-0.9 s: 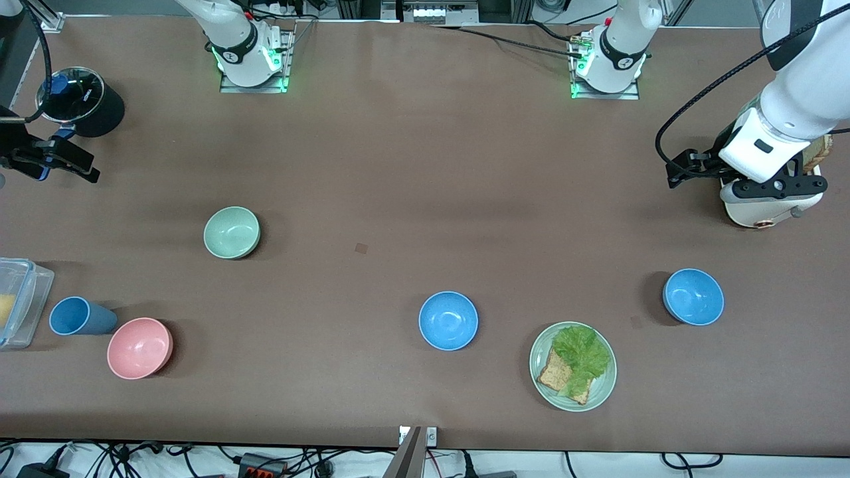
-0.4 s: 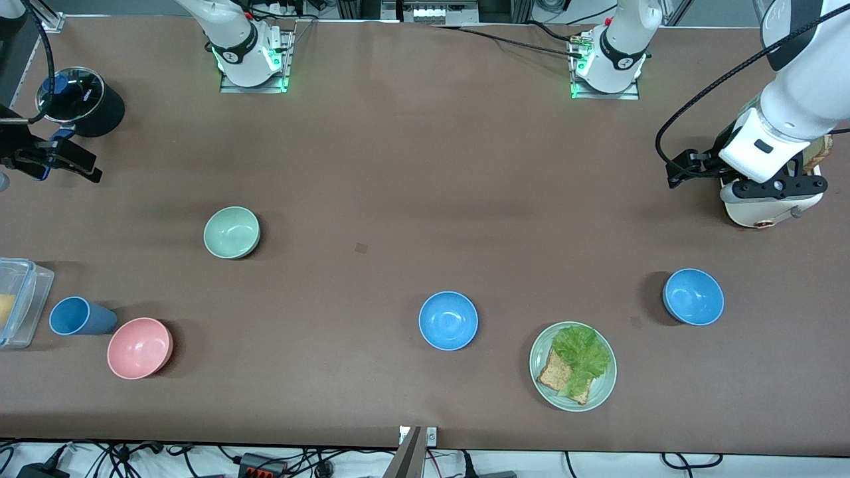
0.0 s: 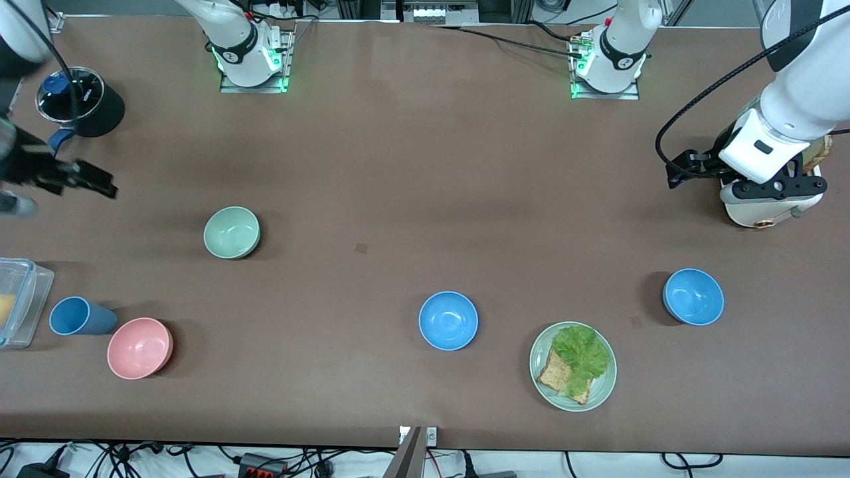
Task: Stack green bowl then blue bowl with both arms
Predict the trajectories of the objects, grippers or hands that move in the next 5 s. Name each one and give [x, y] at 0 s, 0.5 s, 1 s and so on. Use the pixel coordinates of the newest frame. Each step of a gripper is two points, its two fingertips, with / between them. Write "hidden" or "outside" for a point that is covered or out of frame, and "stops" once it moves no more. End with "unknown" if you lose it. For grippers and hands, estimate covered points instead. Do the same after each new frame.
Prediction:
green bowl: [231, 232] [231, 232] [231, 232] [231, 232] [266, 228] [329, 221] [393, 213] [434, 201] stops
blue bowl: [693, 296] [693, 296] [693, 296] [693, 296] [693, 295] [691, 294] [690, 293] [679, 289] [664, 274] [629, 267] [549, 254]
robot's left gripper: [671, 184]/[720, 181] [676, 186]/[725, 182] [698, 206]/[742, 197] [708, 248]/[746, 242] [710, 288]/[745, 287] [705, 296]/[736, 298] [709, 296]/[720, 298] [697, 297]/[699, 297] [686, 281]/[688, 282] [652, 273]/[654, 273] [572, 253]/[574, 252]
robot's right gripper: [65, 192]/[114, 195] [135, 237]/[174, 239] [173, 237]/[209, 238] [188, 236]/[216, 237] [208, 236]/[209, 236] [264, 244]/[266, 244] [363, 215]/[365, 215] [407, 201]/[409, 201] [414, 198]/[416, 198] [407, 202]/[430, 203] [325, 222]/[367, 228]

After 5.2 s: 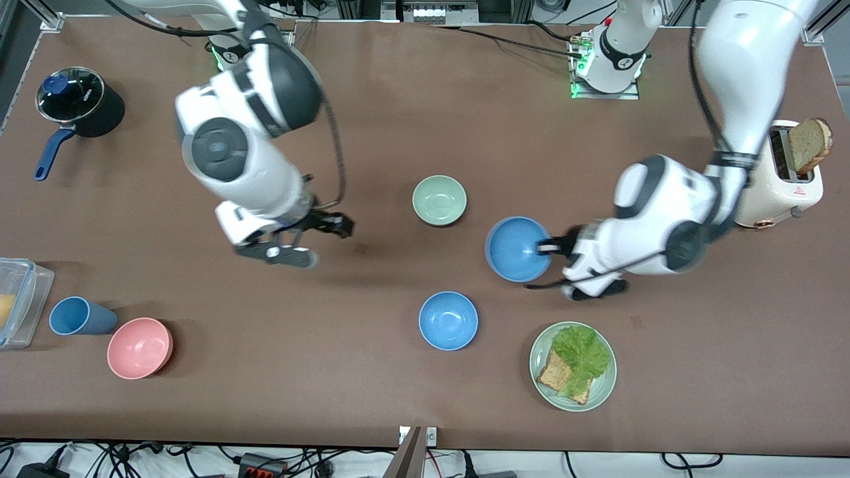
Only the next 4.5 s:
blue bowl: [518, 250] [475, 223] [443, 201] stops
robot's left gripper: [538, 244]/[540, 244] [488, 219]/[490, 219] [463, 196]/[465, 196] [464, 192]/[467, 192] [468, 198]/[482, 193] [514, 219]/[535, 212] [615, 217]/[647, 217] [646, 206]/[694, 207] [684, 206]/[735, 206] [676, 201]/[725, 203]
robot's right gripper: [298, 226]/[341, 234] [160, 252]/[204, 263] [53, 234]/[105, 243] [24, 206]/[79, 209] [43, 188]/[96, 190] [54, 179]/[105, 181] stops

